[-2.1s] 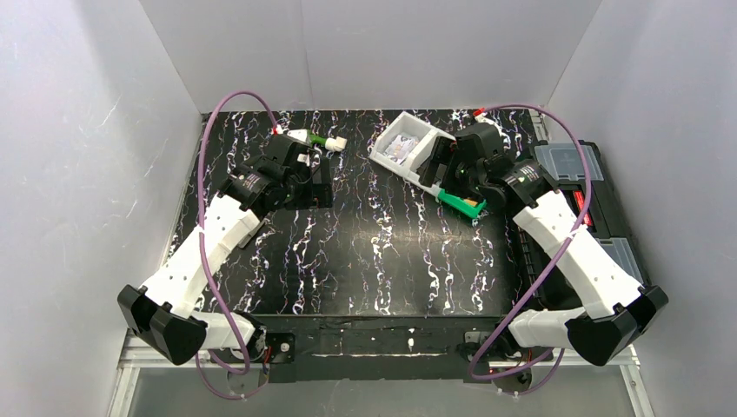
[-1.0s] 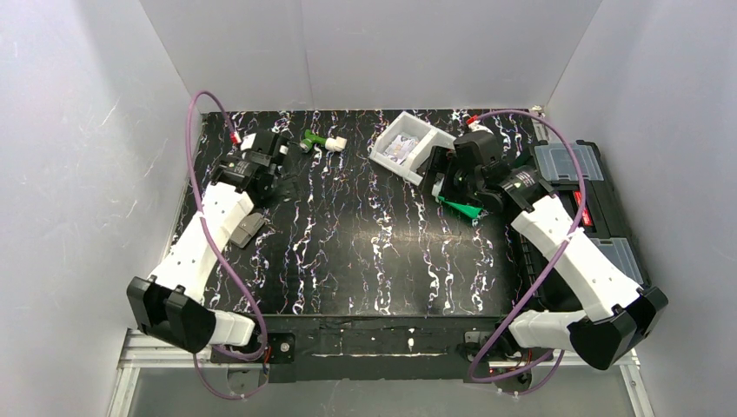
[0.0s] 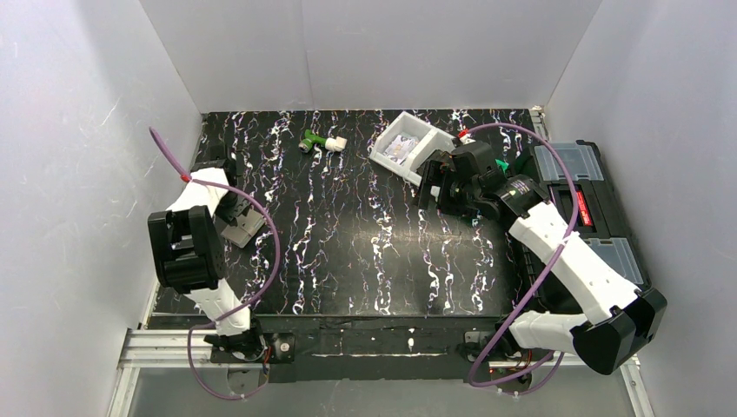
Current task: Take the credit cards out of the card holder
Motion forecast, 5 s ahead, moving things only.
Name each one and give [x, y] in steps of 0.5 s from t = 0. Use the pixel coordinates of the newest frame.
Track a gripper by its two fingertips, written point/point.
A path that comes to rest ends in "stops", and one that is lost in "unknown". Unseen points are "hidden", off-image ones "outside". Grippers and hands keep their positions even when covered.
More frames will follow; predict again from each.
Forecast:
grey card holder: [243, 227] [246, 229] [264, 237] [308, 246] [348, 249] [348, 249] [349, 249] [354, 249] stops
left gripper: [234, 225]/[250, 212] [238, 228]/[253, 217] [253, 235]/[266, 225] [302, 239]/[315, 231] [337, 240]/[353, 232] [313, 238]/[335, 226] [313, 251]/[325, 242] [322, 254]/[336, 245] [329, 256]/[342, 247] [328, 257]/[341, 248] [321, 256]/[335, 249]
right gripper: [418, 206]/[442, 212] [418, 209]/[442, 215] [418, 211]/[442, 217] [414, 219]/[439, 224] [406, 232]/[434, 236] [384, 243]/[412, 244] [352, 244]/[376, 240] [357, 247]/[376, 245] [361, 246]/[376, 246] [366, 240]/[375, 240] [370, 236]/[379, 235]

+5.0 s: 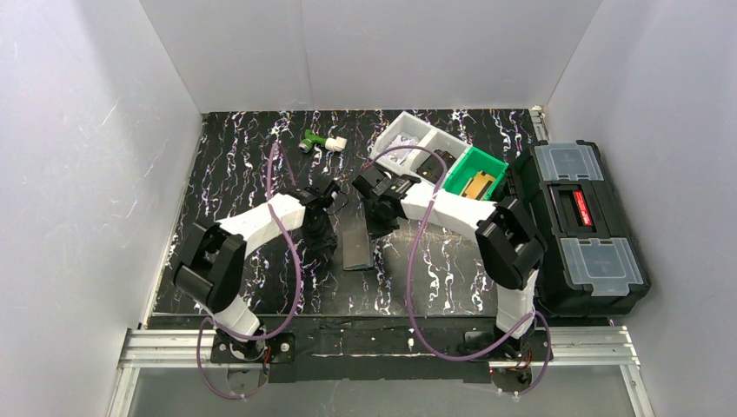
grey card holder: [357, 249] [364, 251] [369, 252] [373, 252] [378, 252] [377, 253] [377, 253] [377, 253] [379, 255] [383, 259] [382, 260]
left gripper: [321, 256]/[335, 249] [306, 246]/[332, 238] [309, 245]/[338, 242] [326, 244]/[346, 243] [345, 243]/[355, 242] [351, 247]/[361, 244] [357, 249]/[367, 246] [364, 249]/[374, 247] [372, 249]/[382, 247] [379, 250]/[389, 248] [381, 251]/[390, 249]
right gripper: [370, 236]/[379, 235] [362, 223]/[372, 221] [395, 236]/[404, 234] [406, 245]/[414, 244] [409, 251]/[417, 250] [405, 245]/[413, 244] [405, 245]/[413, 244] [404, 236]/[417, 235] [402, 232]/[418, 232] [399, 245]/[414, 246] [395, 257]/[410, 259]

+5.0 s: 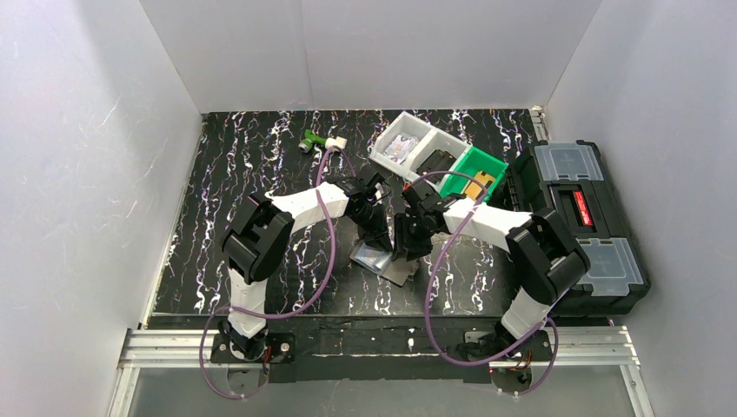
grey card holder: [382, 260] [374, 255] [366, 249] stops
left gripper: [381, 251]/[390, 249] [373, 248]/[383, 246] [350, 237]/[361, 235] [347, 238]/[356, 237] [353, 245]/[362, 242] [365, 250]/[373, 248] stops
right gripper: [395, 257]/[410, 259] [390, 253]/[401, 254] [386, 248]/[395, 247] [386, 248]/[395, 247] [385, 246]/[395, 245] [384, 240]/[395, 239] [381, 236]/[395, 237] [381, 237]/[395, 238] [383, 240]/[396, 241] stops

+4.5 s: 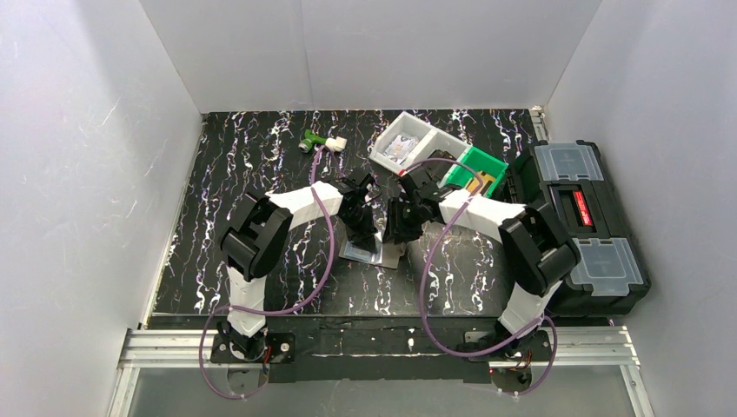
left gripper: [368, 251]/[377, 249] [368, 251]/[377, 249] [365, 248]/[374, 246] [353, 236]/[363, 235] [353, 239]/[362, 238] [356, 243]/[365, 241] [354, 242]/[363, 241] [349, 241]/[358, 240] [348, 242]/[357, 241] [345, 242]/[354, 241] [340, 243]/[348, 242]
right gripper: [383, 242]/[397, 243] [381, 244]/[392, 244] [378, 245]/[387, 243] [377, 242]/[385, 240] [376, 234]/[389, 233] [373, 232]/[389, 231] [368, 242]/[382, 240] [362, 255]/[373, 252] [370, 241]/[380, 239] [371, 236]/[382, 235] [360, 248]/[373, 246]

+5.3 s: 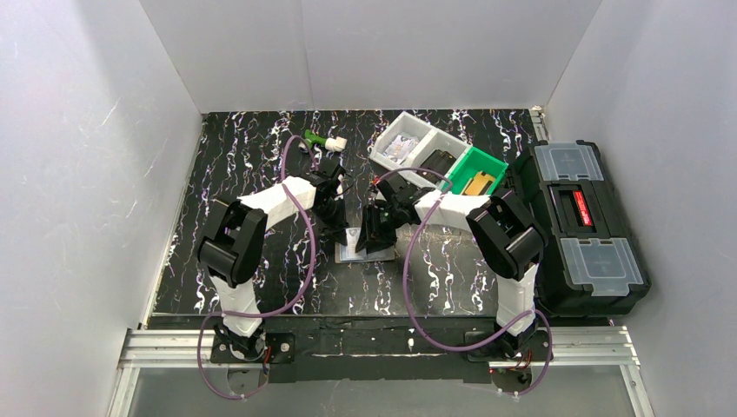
white credit card: [357, 242] [360, 243] [361, 243] [364, 244] [367, 244] [366, 244] [369, 244] [385, 243] [392, 213] [398, 171] [401, 144]
right gripper: [356, 251]/[370, 251] [362, 250]/[372, 253] [366, 249]/[373, 251] [367, 249]/[374, 251] [372, 249]/[379, 250] [370, 248]/[377, 250] [373, 247]/[380, 248] [385, 247]/[392, 248] [394, 214]/[401, 216] [405, 170]/[412, 172] [409, 139]/[416, 142]

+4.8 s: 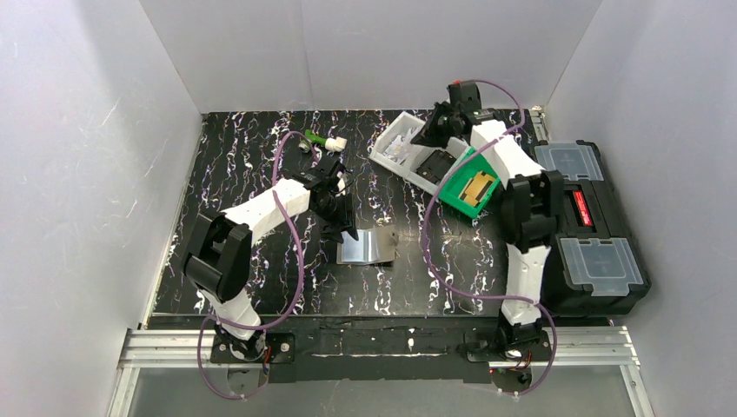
grey card holder: [367, 247] [367, 247] [367, 247] [367, 247] [367, 247] [366, 247] [364, 248] [354, 253] stops
left gripper: [341, 242]/[358, 240] [339, 243]/[356, 241] [331, 239]/[351, 240] [323, 237]/[343, 239] [312, 239]/[333, 238] [301, 241]/[322, 236] [301, 241]/[322, 237] [320, 246]/[332, 246] [333, 257]/[343, 255] stops
right gripper: [411, 142]/[418, 144] [404, 135]/[412, 138] [395, 146]/[406, 151] [383, 167]/[398, 171] [365, 208]/[386, 208] [348, 249]/[373, 245] [349, 250]/[366, 248] stops

